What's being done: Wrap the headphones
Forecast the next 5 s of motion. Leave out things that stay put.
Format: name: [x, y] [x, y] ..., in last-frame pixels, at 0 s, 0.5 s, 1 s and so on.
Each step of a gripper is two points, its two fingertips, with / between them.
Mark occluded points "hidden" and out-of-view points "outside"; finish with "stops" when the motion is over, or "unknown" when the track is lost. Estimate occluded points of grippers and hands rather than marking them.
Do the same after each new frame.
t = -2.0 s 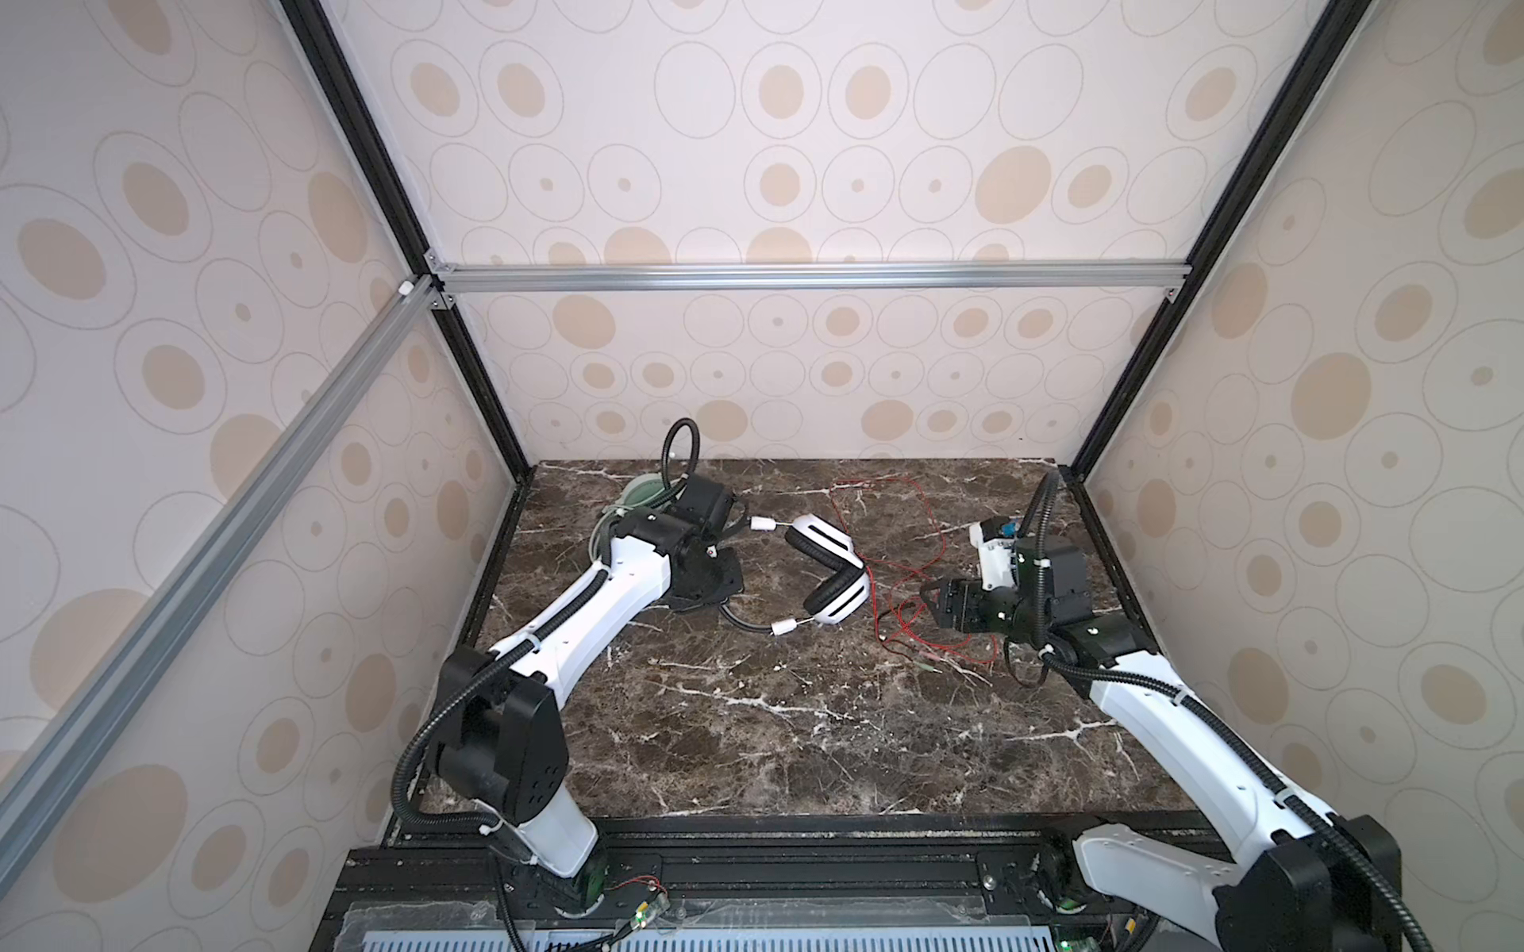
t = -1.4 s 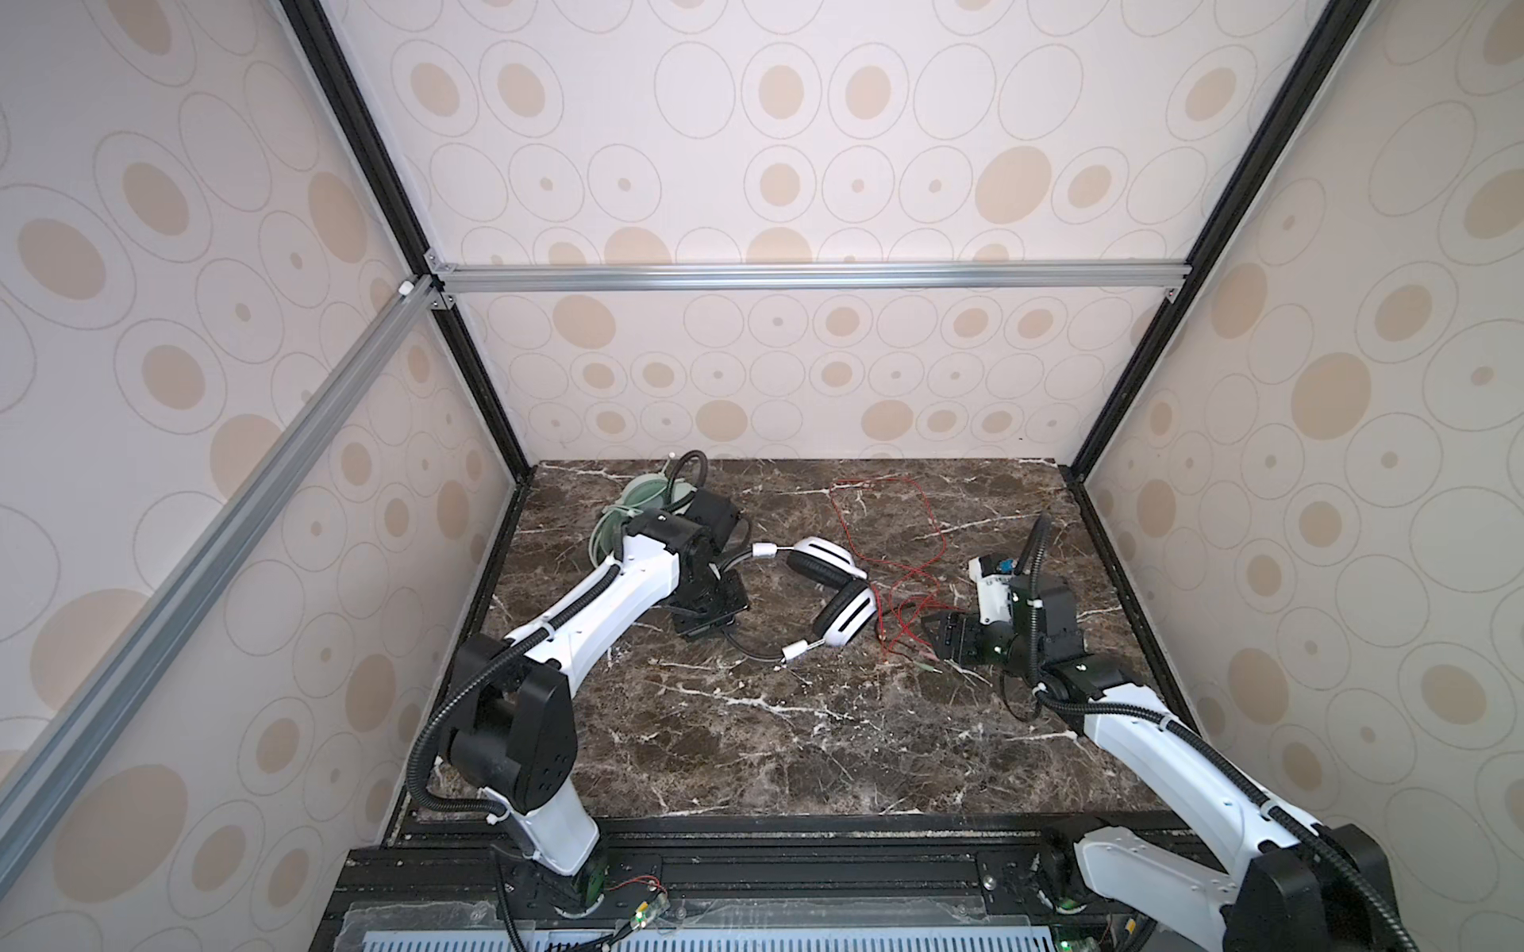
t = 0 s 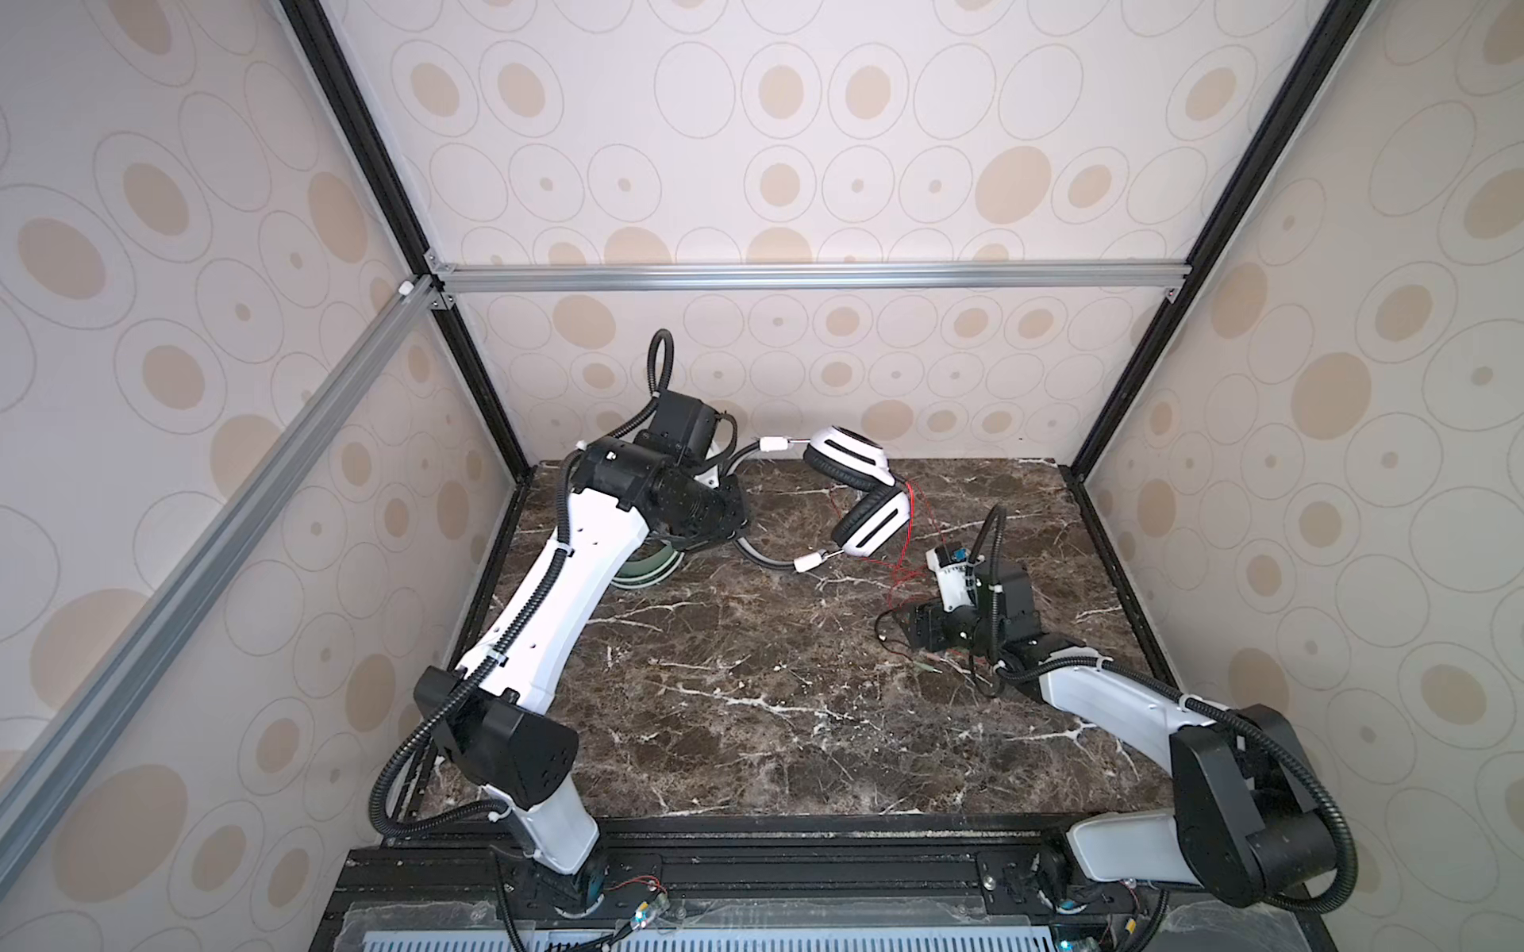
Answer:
white and black headphones with red cable: [829, 497] [822, 470] [817, 453] [810, 453] [802, 454] [782, 480] [782, 522] [797, 542] [802, 547] [805, 547] [815, 547]
robot's left gripper: [743, 532]/[747, 531] [746, 510]/[750, 508] [743, 497]/[746, 495] [743, 496]/[746, 494] [742, 497]/[745, 495] [697, 509]/[701, 507] [700, 543]/[703, 542] [718, 564]/[721, 564] [722, 564]/[725, 563] [726, 564]/[730, 564] [735, 566]/[738, 565]
robot's right gripper: [895, 609]/[929, 600] [899, 588]/[930, 581] [882, 563]/[904, 557] [871, 544]/[889, 540] [872, 543]/[876, 541] [904, 581]/[905, 580] [943, 591]/[944, 590] [935, 587]/[935, 587] [896, 555]/[896, 555] [870, 496]/[871, 496] [865, 465]/[866, 465]

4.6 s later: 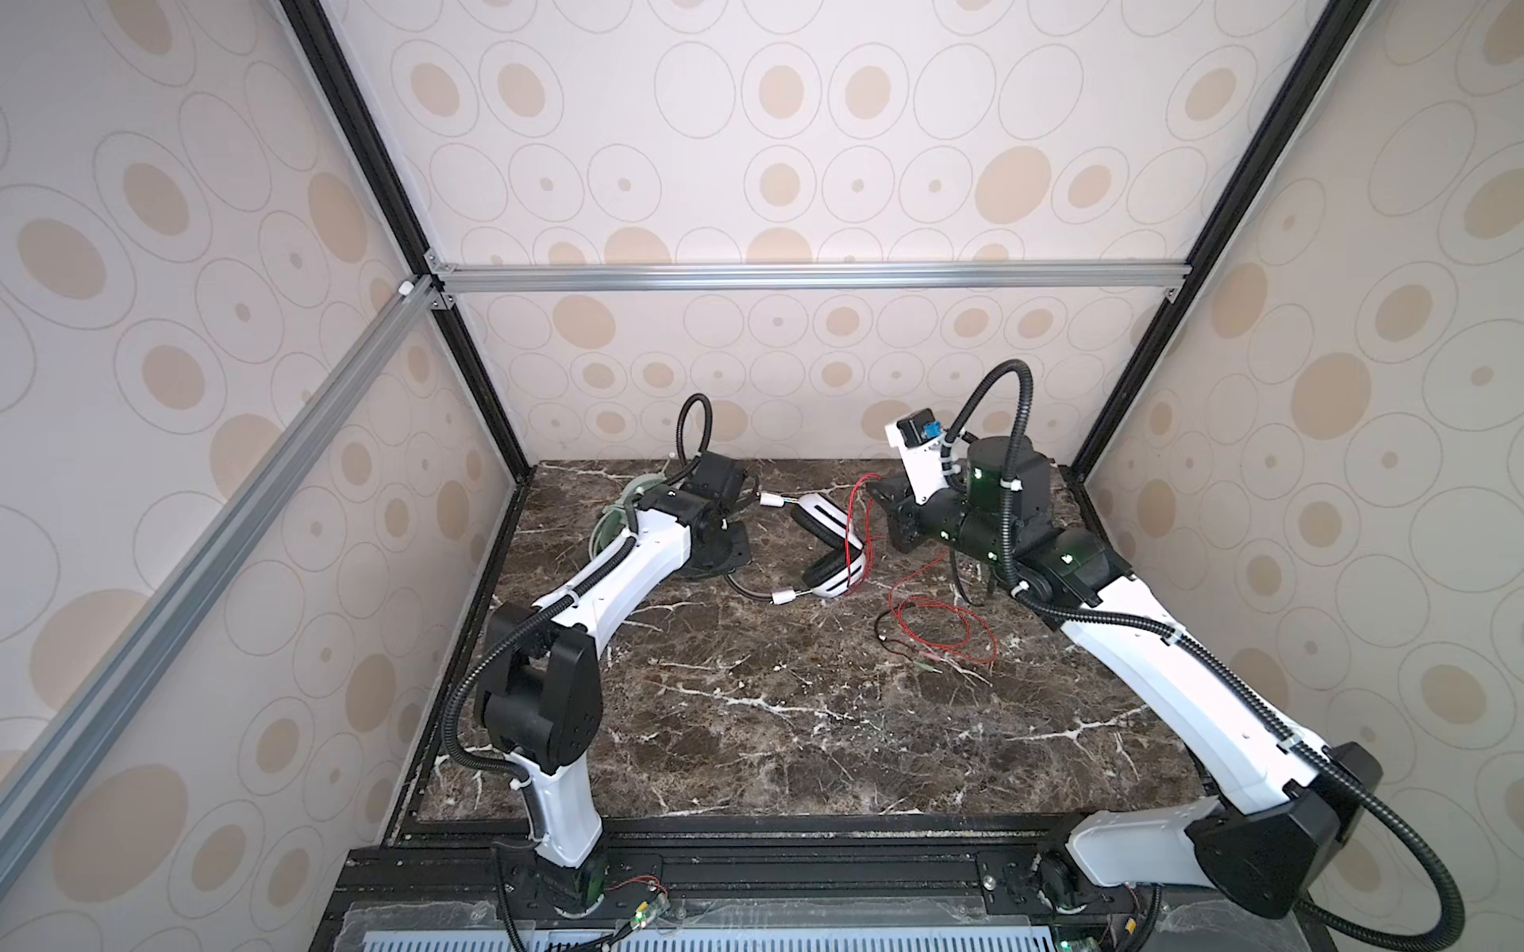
white and black headphones with red cable: [805, 547] [818, 547] [844, 556] [877, 578] [888, 587] [888, 588] [887, 581] [868, 560] [848, 539] [839, 529] [837, 528]
robot's left gripper: [727, 565]/[731, 564] [737, 566]/[741, 565] [763, 569]/[767, 568] [801, 584]/[804, 584] [808, 589]/[812, 588] [808, 588]/[812, 588] [803, 577]/[806, 577] [782, 567]/[786, 566] [765, 544]/[769, 543] stops
robot's right gripper: [866, 484]/[866, 484] [865, 475]/[865, 474] [880, 437]/[881, 437] [899, 415]/[899, 414] [896, 493]/[897, 493] [878, 542]/[894, 538] [919, 564]/[946, 560] [904, 594]/[924, 595] [883, 580]/[901, 581] [857, 560]/[868, 561] [837, 563]/[850, 563]

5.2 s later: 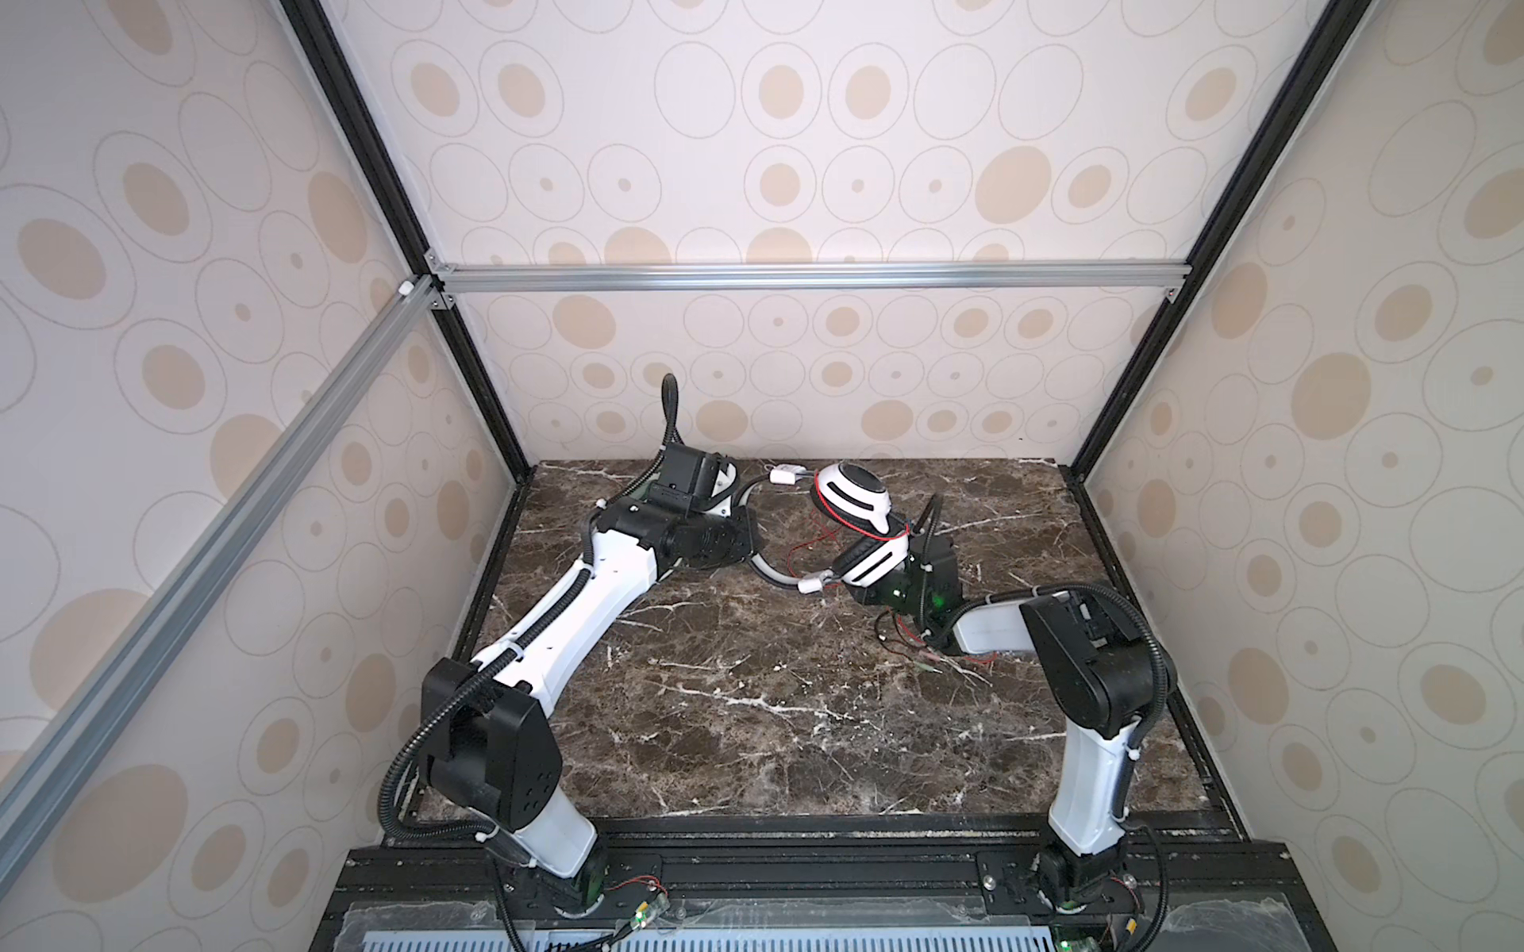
white and black headphones with red cable: [836, 528] [834, 526] [832, 526] [830, 526] [827, 526] [816, 524] [796, 510] [779, 495] [769, 492] [765, 490] [756, 490]
robot's left gripper: [758, 544]/[762, 543] [757, 543]/[760, 543] [755, 543]/[758, 541] [752, 544]/[756, 543] [752, 544]/[756, 543] [740, 542]/[743, 541] [709, 531]/[713, 529] [687, 518]/[691, 516] [679, 516]/[682, 514] stops
robot's right gripper: [836, 564]/[842, 564] [856, 581]/[856, 581] [869, 617]/[870, 617] [865, 645]/[866, 645] [883, 642]/[883, 641] [890, 640]/[891, 640] [860, 660]/[884, 645] [849, 658]/[877, 650] [822, 615]/[845, 613] [816, 601]/[817, 601] [843, 607]/[843, 607]

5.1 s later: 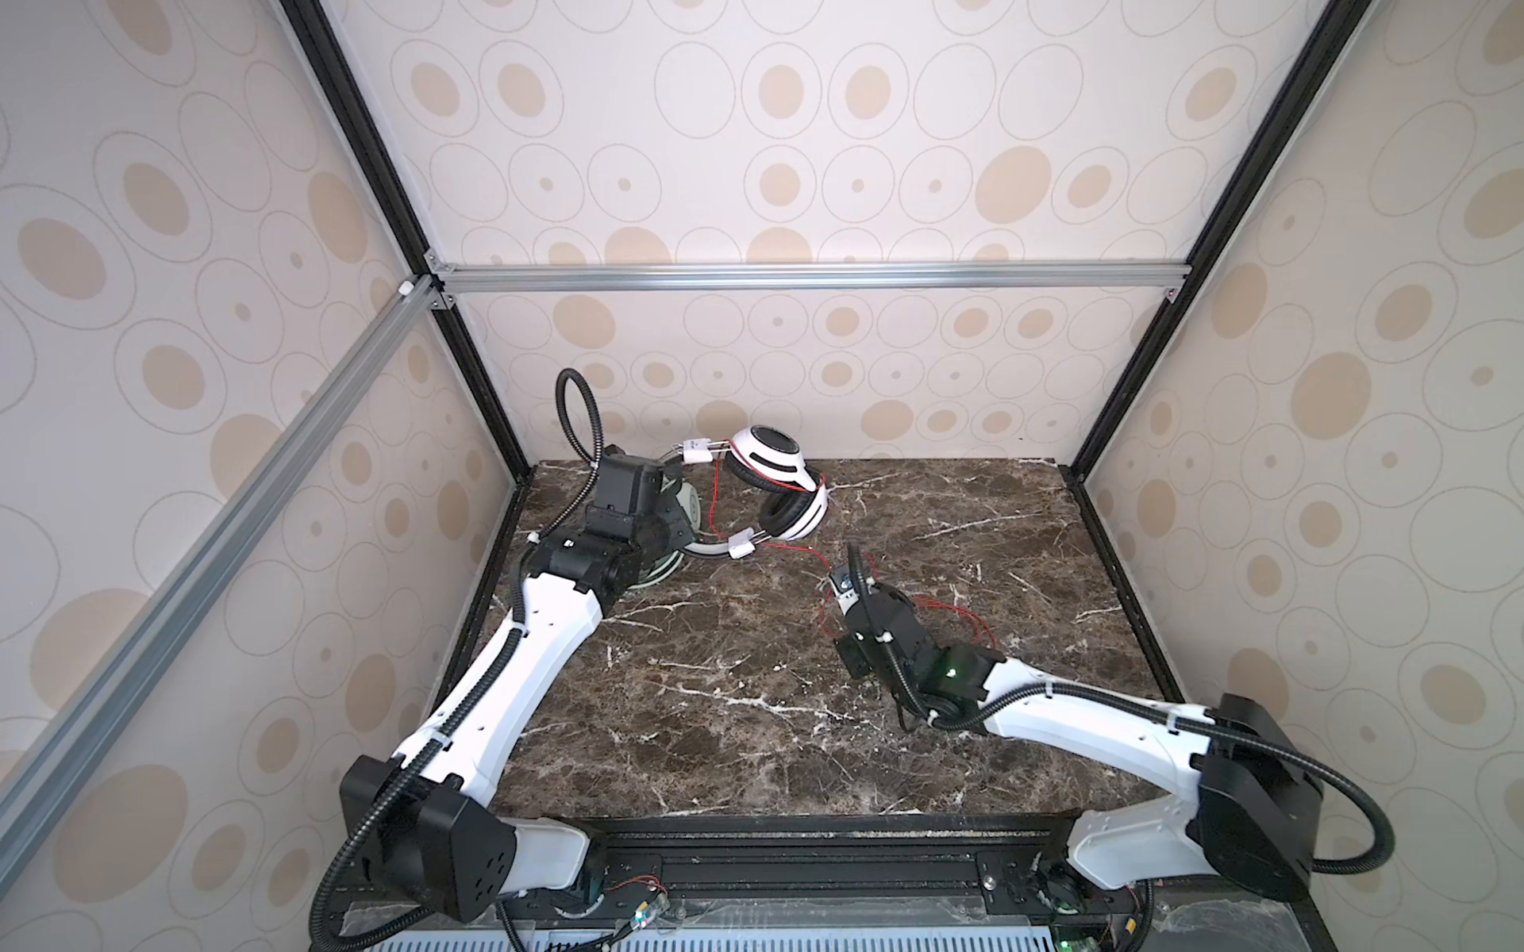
white and black headphones with red cable: [755, 490] [762, 509] [802, 534] [835, 552] [862, 569] [883, 585] [851, 553] [816, 515] [807, 505] [794, 496] [785, 489]
robot's left gripper: [668, 522]/[672, 520] [678, 541]/[682, 539] [721, 553]/[725, 552] [756, 563]/[760, 562] [784, 573]/[788, 573] [793, 569]/[797, 570] [764, 544]/[768, 544] [741, 525]/[744, 524] [732, 522]/[735, 521] [717, 514]/[720, 513] [715, 511]/[718, 509]
robot's right gripper: [849, 611]/[849, 611] [891, 603]/[891, 602] [922, 536]/[923, 536] [909, 504]/[910, 503] [902, 489]/[902, 489] [901, 509]/[929, 491] [906, 582]/[924, 582] [872, 606]/[893, 600] [824, 593]/[850, 585] [804, 568]/[828, 556] [784, 555]/[805, 543]

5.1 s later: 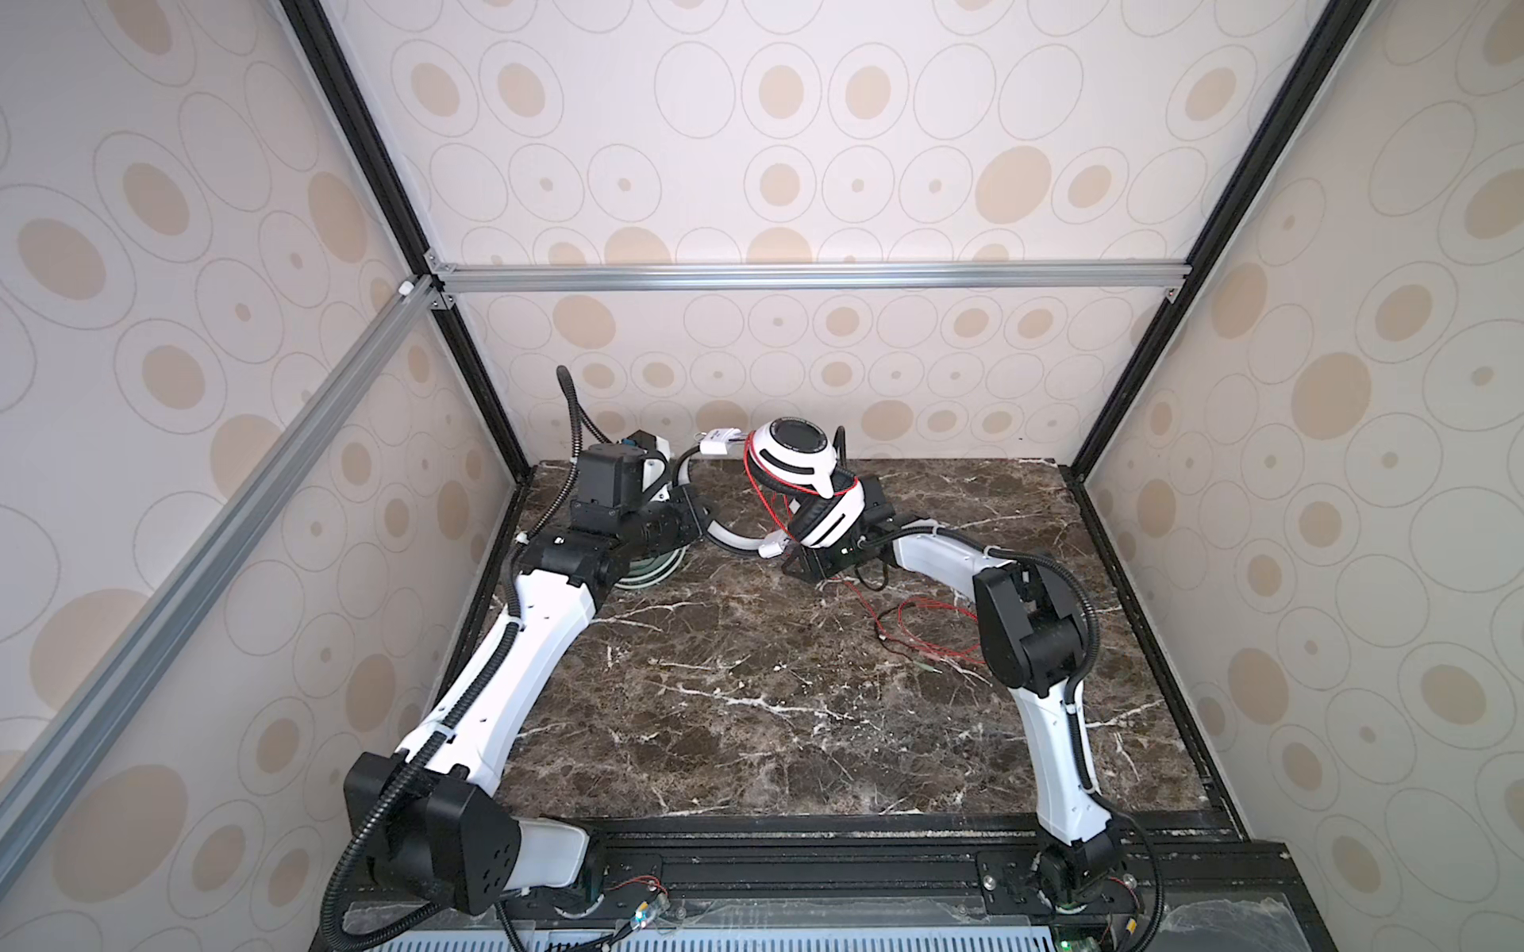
white and black headphones with red cable: [783, 488] [772, 483] [757, 481] [743, 486] [759, 503] [836, 550] [871, 570] [842, 534] [817, 506] stops
robot's left gripper: [712, 510]/[716, 508] [704, 506]/[707, 505] [684, 514]/[687, 512] [660, 523]/[663, 521] [678, 539]/[682, 537] [744, 559]/[747, 558] [787, 573]/[791, 573] [793, 560]/[796, 560] [745, 515]/[748, 515] stops
robot's right gripper: [783, 565]/[802, 554] [798, 600]/[799, 600] [835, 658]/[836, 657] [882, 640]/[883, 639] [855, 615]/[855, 614] [909, 514]/[910, 513] [893, 495]/[897, 491] [888, 568]/[911, 560] [886, 589]/[911, 584] [883, 581]/[908, 577] [885, 592]/[902, 590]

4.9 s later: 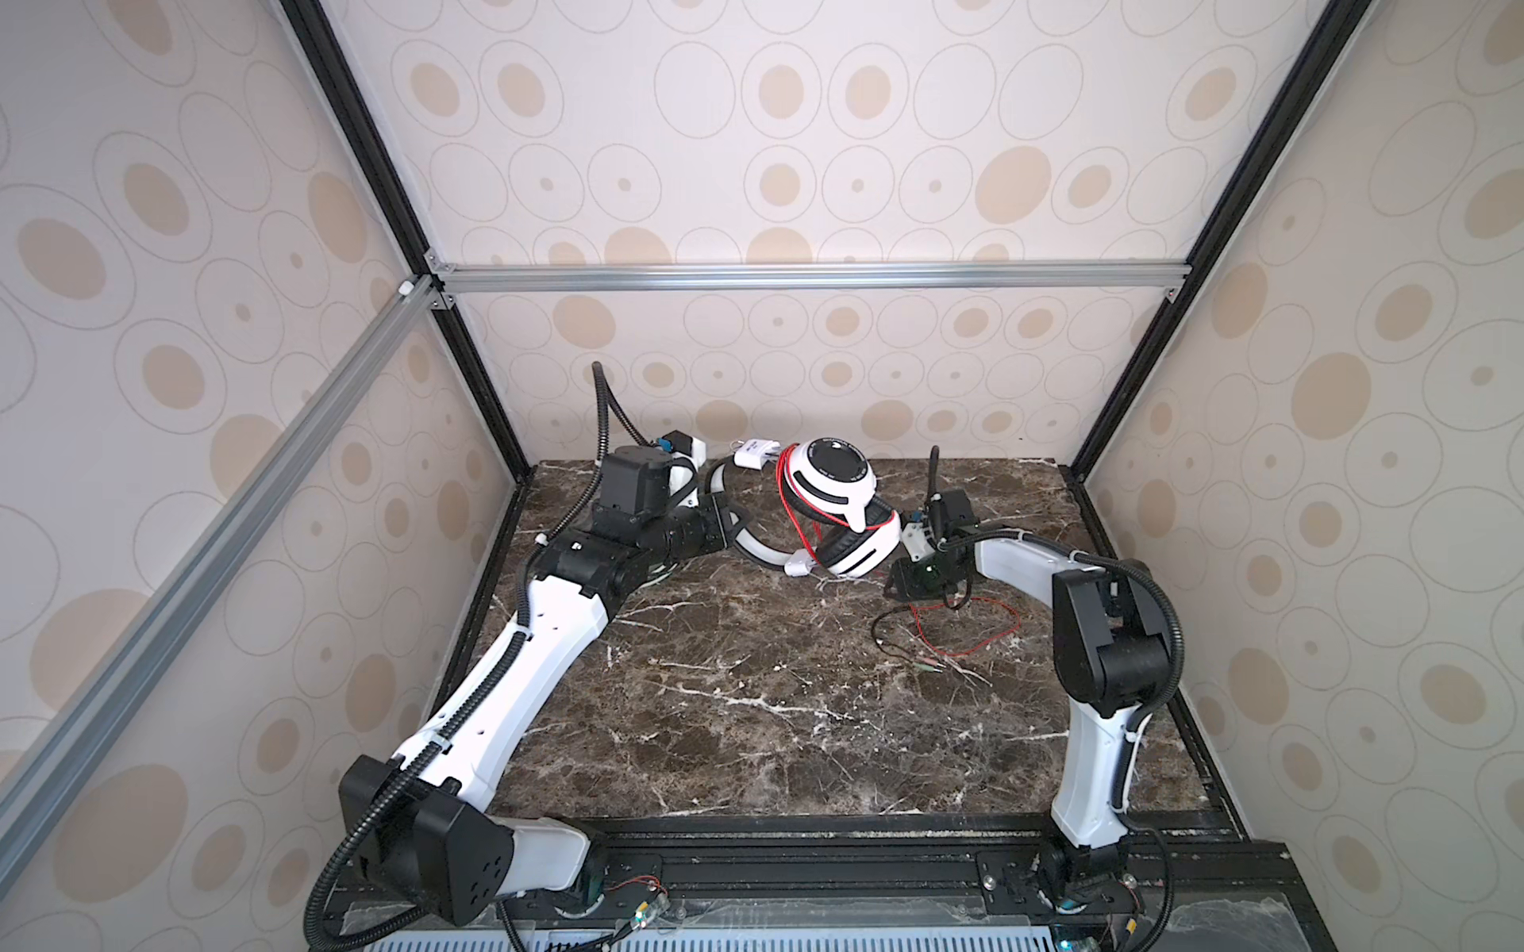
white and black headphones with red cable: [817, 512] [810, 507] [762, 481] [738, 478] [740, 510] [842, 556] [878, 572] [886, 579] [887, 579] [861, 550] [798, 500]
robot's left gripper: [745, 516]/[748, 516] [739, 515]/[743, 514] [684, 506]/[688, 504] [653, 515]/[657, 512] [655, 546]/[658, 545] [752, 555]/[756, 555] [792, 567]/[796, 567] [798, 568]/[802, 569] [799, 569]/[803, 570] [768, 535]/[772, 535] [708, 512]/[712, 511]
robot's right gripper: [886, 588]/[903, 587] [869, 605]/[874, 604] [884, 655]/[885, 655] [912, 647]/[912, 647] [909, 611]/[909, 610] [917, 450]/[918, 450] [886, 450]/[886, 450] [895, 411]/[896, 411] [887, 453]/[887, 453] [880, 558]/[908, 551] [878, 622]/[904, 626]

